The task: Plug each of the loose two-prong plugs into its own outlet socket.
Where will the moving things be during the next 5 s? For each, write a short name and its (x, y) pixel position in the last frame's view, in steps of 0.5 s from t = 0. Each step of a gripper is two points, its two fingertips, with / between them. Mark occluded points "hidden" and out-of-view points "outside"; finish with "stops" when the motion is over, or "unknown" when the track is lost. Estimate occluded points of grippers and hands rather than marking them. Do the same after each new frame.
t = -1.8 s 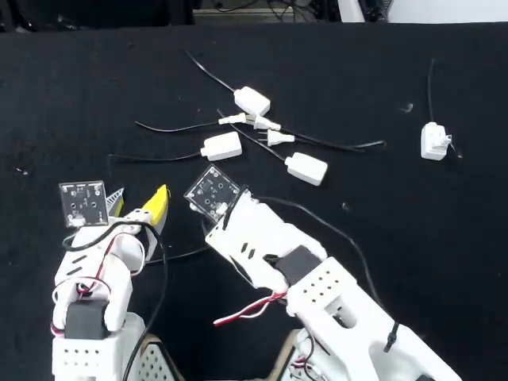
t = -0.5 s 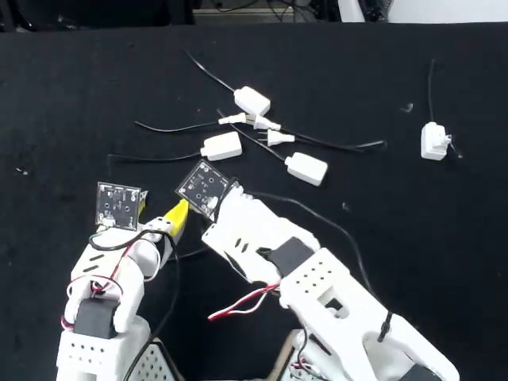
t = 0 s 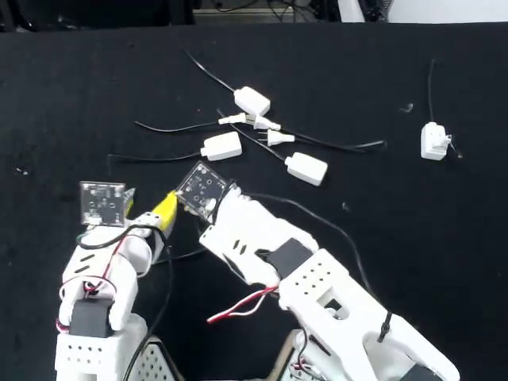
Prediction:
left gripper: (135, 188)/(175, 190) (134, 187)/(175, 189) (134, 189)/(175, 190) (135, 190)/(175, 192) (135, 190)/(175, 193) (135, 192)/(175, 195) (135, 193)/(175, 196) (131, 193)/(171, 195) (121, 194)/(159, 195) (136, 194)/(173, 204) (137, 198)/(175, 206)
right gripper: (185, 209)/(193, 202) (177, 221)/(184, 214) (177, 221)/(184, 214) (178, 221)/(185, 214) (179, 224)/(186, 217) (178, 219)/(185, 212) (177, 216)/(184, 208) (177, 214)/(184, 207) (177, 217)/(184, 210) (178, 225)/(185, 217) (195, 229)/(202, 221)

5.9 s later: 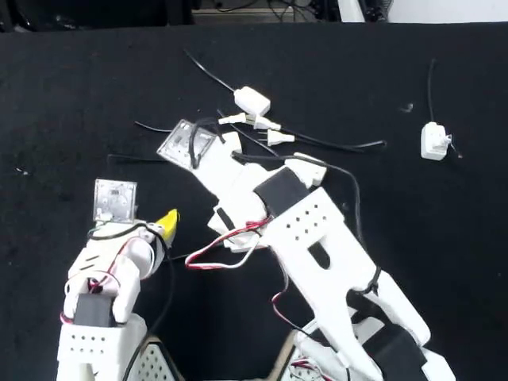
left gripper: (138, 206)/(177, 210) (152, 234)/(182, 239) (163, 256)/(187, 263) (159, 250)/(184, 255) (152, 241)/(179, 244) stops
right gripper: (225, 237)/(232, 228) (241, 239)/(247, 228) (256, 238)/(260, 227) (261, 233)/(264, 222) (258, 235)/(261, 224) (255, 237)/(259, 226) (257, 238)/(261, 227) (259, 240)/(263, 229) (259, 243)/(263, 231) (259, 246)/(263, 234) (262, 249)/(266, 237)

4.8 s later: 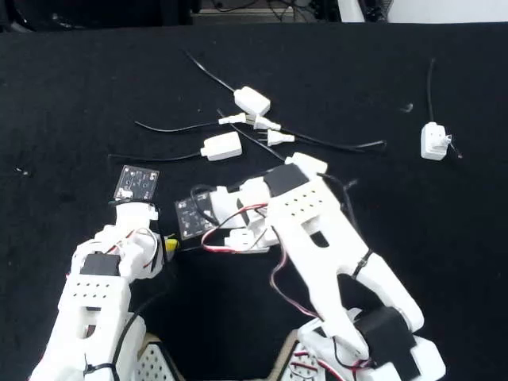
white two-prong plug with black cord: hidden (286, 247) (288, 243) (296, 236) (303, 234) (317, 233) (320, 233) (319, 233) (314, 226) (311, 218) (312, 213)
right gripper: (259, 248)/(263, 236) (268, 249)/(271, 237) (279, 234)/(283, 223) (301, 219)/(307, 213) (317, 217)/(324, 212) (327, 221)/(334, 216) (329, 224)/(333, 218) (328, 227)/(330, 218) (326, 226)/(327, 217) (322, 222)/(324, 214) (318, 218)/(320, 209)

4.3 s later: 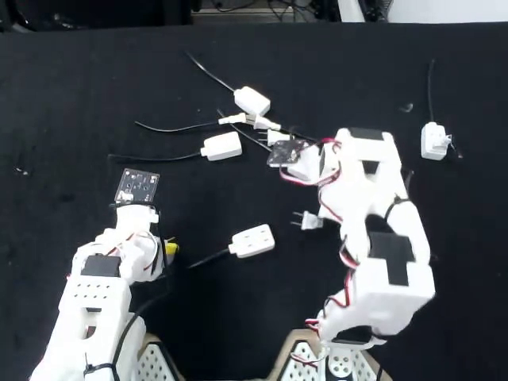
white two-prong plug with black cord: (310, 221) (313, 213) (311, 214) (277, 210) (227, 203) (208, 180) (206, 186) (203, 192) (200, 195) (197, 198) (194, 203)
left gripper: (152, 244)/(179, 248) (152, 244)/(179, 248) (152, 244)/(179, 248) (149, 232)/(177, 234) (137, 197)/(173, 196) (132, 172)/(176, 170) (145, 176)/(186, 175) (157, 180)/(196, 181) (151, 181)/(189, 181) (145, 182)/(182, 181) (144, 183)/(181, 181)
right gripper: (324, 225)/(325, 217) (319, 217)/(321, 209) (317, 218)/(319, 210) (278, 217)/(284, 207) (227, 210)/(235, 201) (208, 187)/(216, 178) (205, 193)/(214, 184) (202, 198)/(211, 190) (200, 201)/(208, 193) (197, 204)/(205, 195) (194, 210)/(203, 201)

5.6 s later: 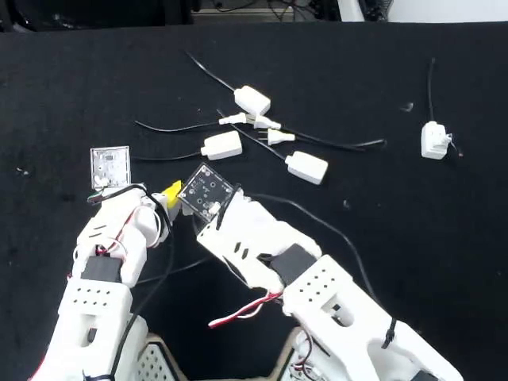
white outlet socket with black cord: (252, 240) (252, 240) (252, 240) (252, 240) (252, 240) (252, 240) (252, 240) (252, 240) (248, 241) (240, 244) (233, 246)
white two-prong plug with black cord: (190, 210) (219, 198) (257, 217) hidden hidden hidden hidden (283, 224) (278, 228) (270, 234) (264, 238)
left gripper: (144, 183)/(181, 181) (129, 187)/(167, 187) (145, 246)/(171, 248) (146, 247)/(172, 249) (147, 247)/(173, 249) (148, 246)/(174, 249) (147, 244)/(173, 247) (147, 242)/(173, 245) (151, 243)/(176, 246) (158, 246)/(181, 249) (167, 248)/(188, 251)
right gripper: (190, 217)/(199, 208) (219, 206)/(228, 197) (258, 224)/(266, 215) (265, 231)/(271, 222) (271, 229)/(277, 220) (276, 228)/(282, 219) (280, 228)/(286, 219) (284, 228)/(289, 219) (281, 232)/(286, 223) (273, 239)/(278, 229) (267, 242)/(272, 233)

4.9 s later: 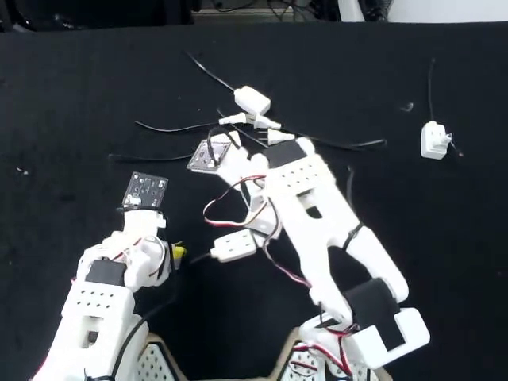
white outlet socket with black cord: (233, 246) (230, 247) (229, 248) (230, 248) (240, 250) stops
white two-prong plug with black cord: (264, 239) (265, 232) (272, 226) (288, 221) (292, 231) (286, 237) (278, 242) (270, 246) stops
left gripper: (164, 248)/(186, 252) (179, 248)/(197, 248) (192, 249)/(206, 247) (202, 254)/(212, 251) (215, 256)/(222, 250) stops
right gripper: (267, 244)/(271, 234) (268, 237)/(272, 228) (275, 231)/(280, 222) (291, 226)/(296, 216) (294, 235)/(299, 226) (289, 241)/(294, 232) (280, 247)/(285, 237) (272, 251)/(277, 241) stops

